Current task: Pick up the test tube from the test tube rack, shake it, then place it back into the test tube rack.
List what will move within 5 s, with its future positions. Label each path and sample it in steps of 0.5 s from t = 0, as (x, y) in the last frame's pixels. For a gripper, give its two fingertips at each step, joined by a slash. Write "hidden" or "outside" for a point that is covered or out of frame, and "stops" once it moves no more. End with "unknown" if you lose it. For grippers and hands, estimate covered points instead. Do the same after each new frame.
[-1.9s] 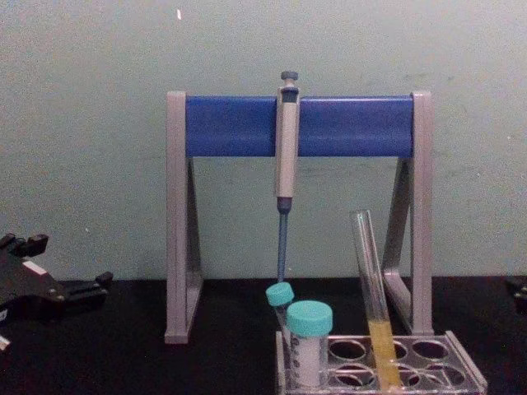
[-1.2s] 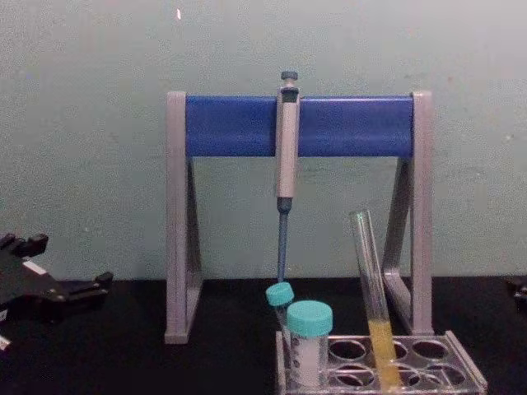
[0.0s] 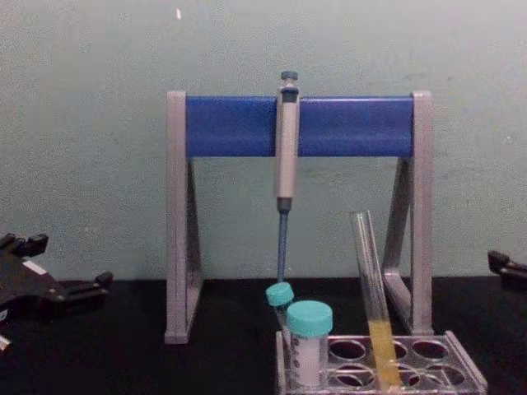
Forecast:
robot's right gripper: (496, 258)/outside (426, 232)/(480, 196) (379, 237)/(427, 203) (348, 252)/(395, 222) (336, 260)/(386, 232) (339, 266)/(391, 241) (340, 267)/(392, 243) (340, 267)/(392, 243) (340, 267)/(390, 243) (351, 260)/(378, 248) (361, 257)/(373, 251)

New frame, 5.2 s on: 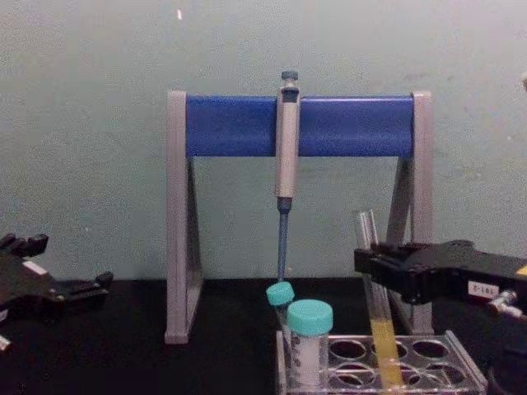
glass test tube with yellow liquid: (380, 309) (380, 305) (386, 278) (413, 227) (448, 188) (450, 194) (423, 193) (468, 205) (500, 201) (466, 186) (455, 186)
robot's right gripper: (361, 257)/(373, 251) (362, 257)/(374, 251) (371, 226)/(383, 221) (397, 153)/(410, 149) (446, 136)/(460, 132) (449, 142)/(463, 138) (407, 138)/(419, 133) (456, 142)/(465, 137) (508, 147)/(520, 141) (468, 131)/(480, 127) (416, 116)/(426, 113)

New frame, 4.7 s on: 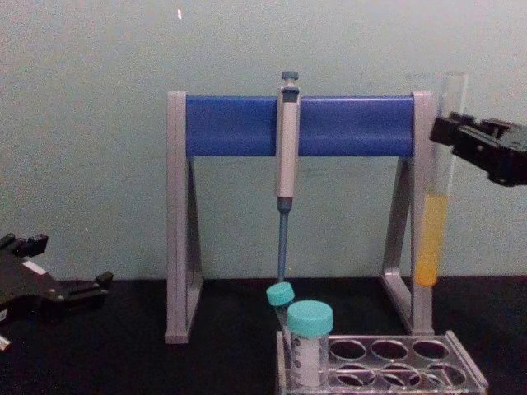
glass test tube with yellow liquid: (440, 179) (465, 191) (491, 198) (479, 188) (447, 182) (462, 193) (469, 203) (429, 208) (410, 221) (399, 242) (393, 259)
robot's right gripper: (437, 125)/(448, 121) (426, 117)/(434, 113) (497, 135)/(505, 130) (482, 131)/(492, 126) (437, 119)/(446, 116) (463, 136)/(469, 133) (473, 141)/(482, 136) (425, 149)/(433, 144) (406, 162)/(414, 158) (393, 184)/(401, 179) (384, 204)/(391, 198)

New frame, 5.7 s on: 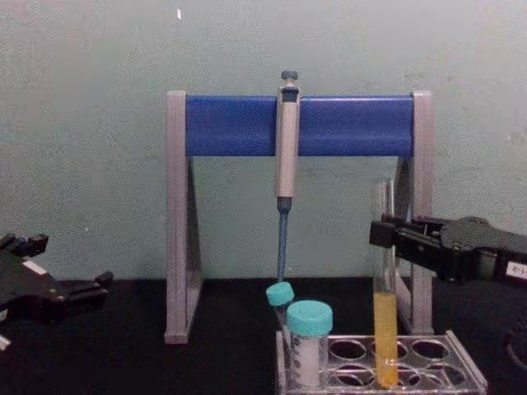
glass test tube with yellow liquid: (385, 284) (383, 293) (382, 302) (382, 307) (383, 308) (383, 307) (380, 309) stops
robot's right gripper: (375, 228)/(383, 223) (372, 239)/(380, 233) (371, 248)/(379, 242) (371, 254)/(378, 248) (371, 255)/(379, 249) (371, 254)/(379, 248) (362, 258)/(382, 243) (357, 265)/(390, 238) (365, 245)/(400, 218) (445, 202)/(503, 182) (468, 282)/outside

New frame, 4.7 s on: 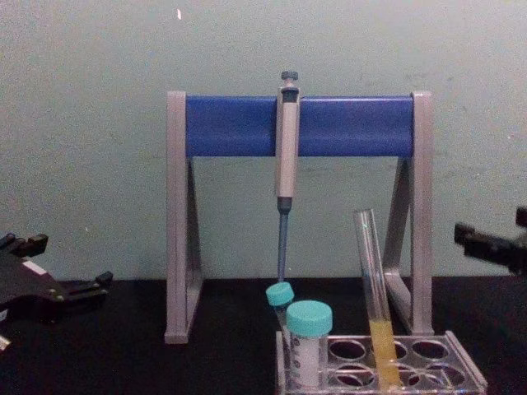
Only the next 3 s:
robot's right gripper: (461, 234)/(522, 216) (472, 287)/outside stops

